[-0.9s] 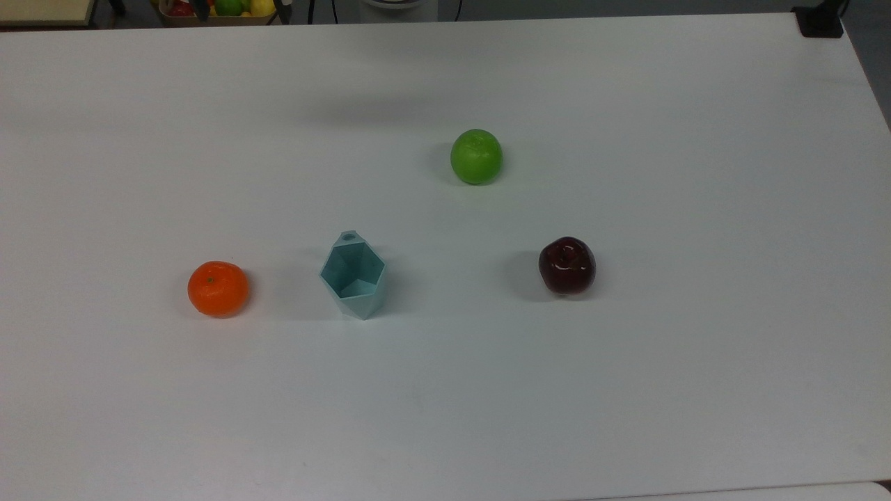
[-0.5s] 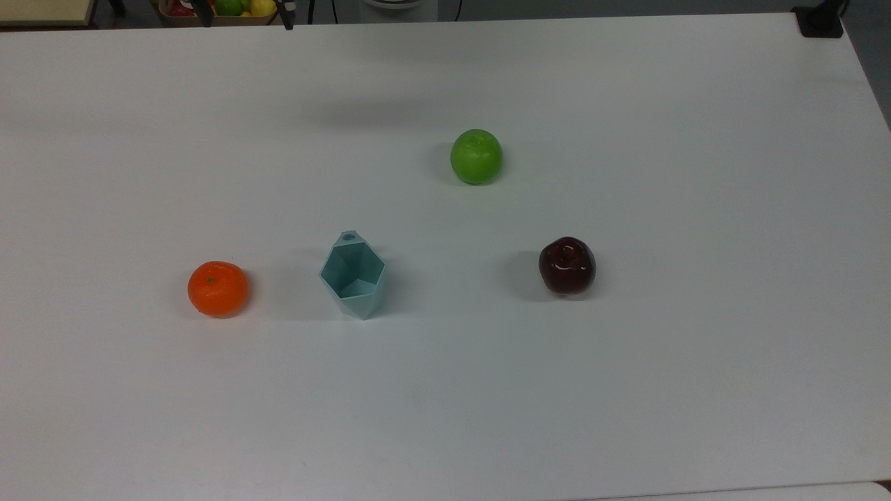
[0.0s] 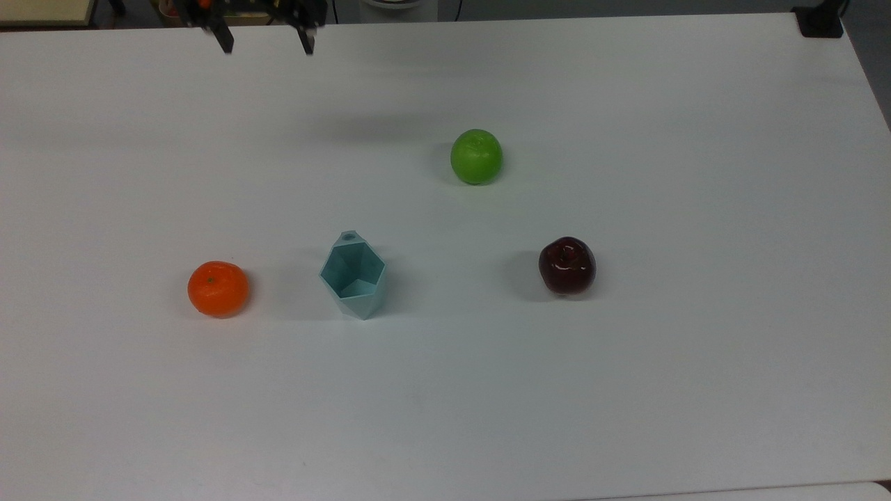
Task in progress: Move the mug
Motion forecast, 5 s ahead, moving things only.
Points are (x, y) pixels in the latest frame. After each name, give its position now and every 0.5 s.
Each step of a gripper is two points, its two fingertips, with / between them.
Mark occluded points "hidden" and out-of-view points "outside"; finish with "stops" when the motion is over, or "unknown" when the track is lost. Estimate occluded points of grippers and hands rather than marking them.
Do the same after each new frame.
teal hexagonal mug: (354, 276) (354, 276) (354, 276) (354, 276) (354, 276) (355, 276) (357, 276) (358, 276) (360, 278) (352, 268) (333, 218)
gripper: (236, 53)/(308, 53) (272, 144)/(343, 143) (319, 205)/(385, 200) (327, 224)/(390, 218) (336, 237)/(392, 231) (339, 242)/(381, 238) (347, 244)/(374, 241) (349, 243)/(375, 240) (354, 242)/(371, 240) (350, 239)/(367, 237) (328, 187)/(346, 186)

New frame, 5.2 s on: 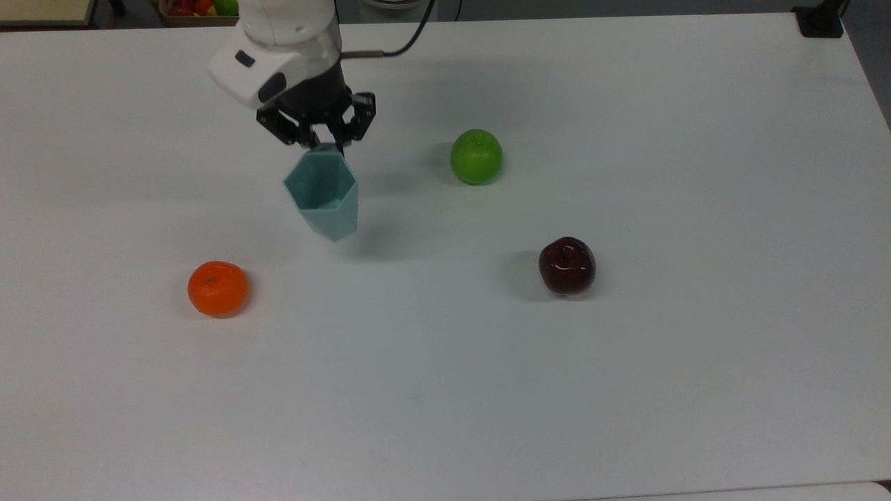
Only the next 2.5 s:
teal hexagonal mug: (324, 192) (330, 142) (343, 144) (354, 152) (360, 158) (361, 159)
gripper: (322, 158)/(340, 157) (331, 107)/(348, 106) (345, 106)/(361, 105) (357, 121)/(372, 120) (345, 121)/(385, 119) (320, 98)/(373, 95)

